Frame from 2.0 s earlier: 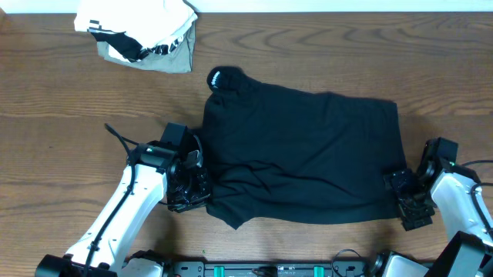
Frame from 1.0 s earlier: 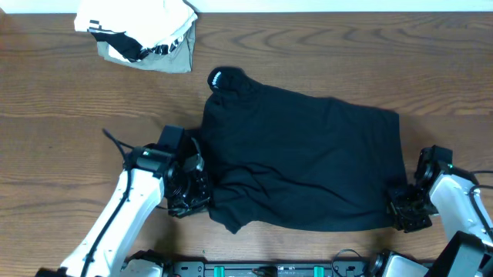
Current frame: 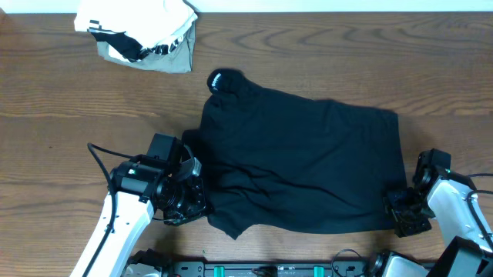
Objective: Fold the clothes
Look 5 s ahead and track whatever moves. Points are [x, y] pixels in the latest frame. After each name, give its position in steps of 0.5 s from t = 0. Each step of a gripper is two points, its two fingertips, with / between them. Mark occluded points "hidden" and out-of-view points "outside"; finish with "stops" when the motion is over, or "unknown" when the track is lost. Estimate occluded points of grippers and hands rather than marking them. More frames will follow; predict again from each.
robot's left gripper: [212, 212]/[213, 211] [212, 211]/[213, 211] [212, 211]/[213, 210] [212, 210]/[213, 210] [216, 216]/[217, 215] [223, 204]/[224, 204] [216, 199]/[218, 198] [216, 203]/[216, 202] [223, 204]/[223, 204] [212, 170]/[214, 169] [197, 186]/[220, 177]
robot's right gripper: [389, 213]/[397, 231] [389, 216]/[394, 228] [388, 216]/[394, 231] [390, 220]/[390, 220] [393, 231]/[393, 231] [408, 210]/[408, 210] [418, 195]/[418, 195] [425, 197]/[425, 197] [431, 194]/[431, 194] [429, 182]/[430, 183] [430, 167]/[443, 197]

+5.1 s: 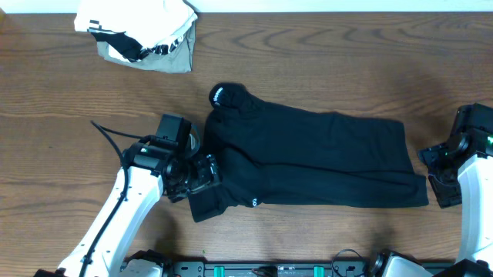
robot's left gripper: [193, 190]/[222, 179] [180, 206]/[216, 194] [176, 222]/[211, 209] [170, 220]/[203, 203] [166, 221]/[198, 203] [171, 217]/[199, 194] [170, 217]/[194, 190] stops
robot's right gripper: [429, 164]/[444, 199] [366, 138]/[396, 160] [294, 149]/[327, 150] [272, 163]/[307, 155] [257, 183]/[289, 167] [248, 194]/[278, 172] [247, 198]/[275, 175] [247, 193]/[271, 174] [230, 202]/[256, 174] [236, 197]/[257, 174] [237, 185]/[249, 172]

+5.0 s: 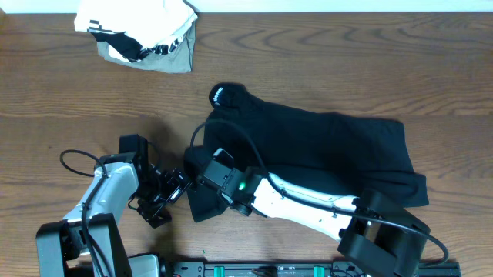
black t-shirt: [297, 157] [297, 157] [297, 157] [297, 157] [297, 156] [297, 156] [296, 156] [295, 157] [294, 157] [281, 160] [273, 161]
robot's left gripper: [170, 216]/[194, 189] [170, 216]/[194, 189] [170, 216]/[194, 189] [170, 216]/[194, 189] [170, 216]/[194, 189] [175, 214]/[199, 190] [200, 208]/[226, 202] [220, 191]/[247, 189] [220, 190]/[244, 186] [195, 194]/[216, 186] [189, 195]/[211, 186]
robot's right gripper: [237, 185]/[249, 172] [242, 178]/[248, 172] [241, 171]/[242, 170] [253, 154]/[253, 154] [277, 120]/[279, 119] [286, 136]/[320, 126] [326, 156]/[358, 160] [312, 174]/[340, 186] [306, 187]/[331, 205] [310, 184]/[333, 204] [306, 195]/[328, 217]

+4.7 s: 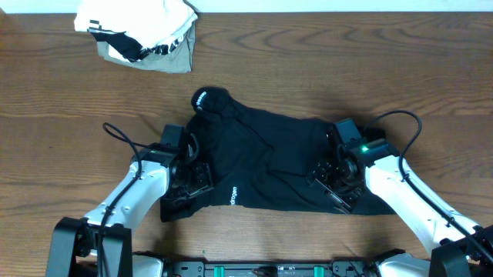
robot's left gripper: [191, 194]/[213, 185] [188, 195]/[210, 186] [188, 195]/[210, 186] [188, 195]/[210, 186] [188, 195]/[210, 186] [188, 195]/[210, 186] [188, 195]/[210, 186] [187, 195]/[210, 186] [187, 195]/[209, 186] [181, 196]/[201, 190] [199, 190]/[211, 187]
robot's right gripper: [309, 185]/[332, 205] [304, 196]/[324, 219] [310, 196]/[325, 217] [318, 197]/[327, 210] [318, 191]/[328, 204] [322, 191]/[330, 200] [337, 186]/[337, 186] [337, 154]/[338, 154] [341, 149]/[368, 165] [357, 170]/[366, 176] [341, 177]/[342, 177]

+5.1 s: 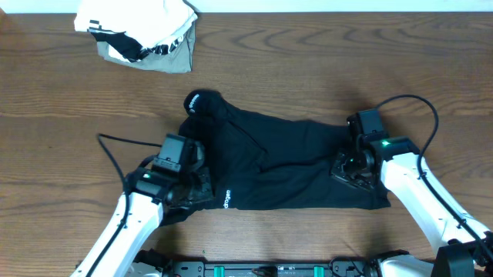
black t-shirt: [270, 161] [270, 161] [270, 161] [271, 161] [275, 161] [281, 160] [285, 159] [285, 159] [271, 161] [263, 161] [262, 162]
robot's left gripper: [208, 188]/[215, 187] [218, 194]/[222, 193] [202, 198]/[205, 196] [188, 194]/[191, 192] [172, 195]/[175, 193] [164, 198]/[167, 196] [216, 183]/[220, 183] [239, 186]/[243, 186] [215, 187]/[218, 185] [203, 187]/[207, 185] [193, 186]/[198, 185]
robot's right gripper: [337, 176]/[339, 176] [332, 182]/[332, 182] [330, 192]/[330, 192] [335, 190]/[335, 190] [339, 190]/[339, 190] [352, 182]/[352, 182] [364, 168]/[366, 169] [367, 174]/[367, 174] [362, 186]/[364, 187] [363, 183]/[366, 185] [378, 178]/[378, 178]

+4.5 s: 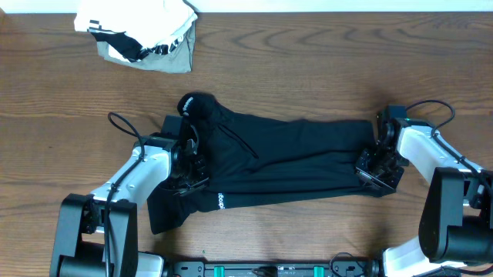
robot's left gripper: [203, 187]/[207, 185] [193, 186]/[198, 185] [180, 140]/[207, 133] [178, 120]/[200, 105] [180, 114]/[199, 96] [183, 119]/[200, 101] [185, 112]/[201, 93] [189, 105]/[206, 87] [187, 104]/[202, 87] [190, 105]/[201, 93] [195, 100]/[197, 98]
robot's right gripper: [363, 183]/[366, 185] [378, 178]/[378, 178] [355, 128]/[388, 146] [353, 109]/[386, 126] [339, 112]/[373, 126] [343, 111]/[377, 126] [343, 112]/[378, 126] [343, 112]/[378, 127] [343, 112]/[377, 127] [344, 109]/[378, 124] [348, 98]/[382, 113]

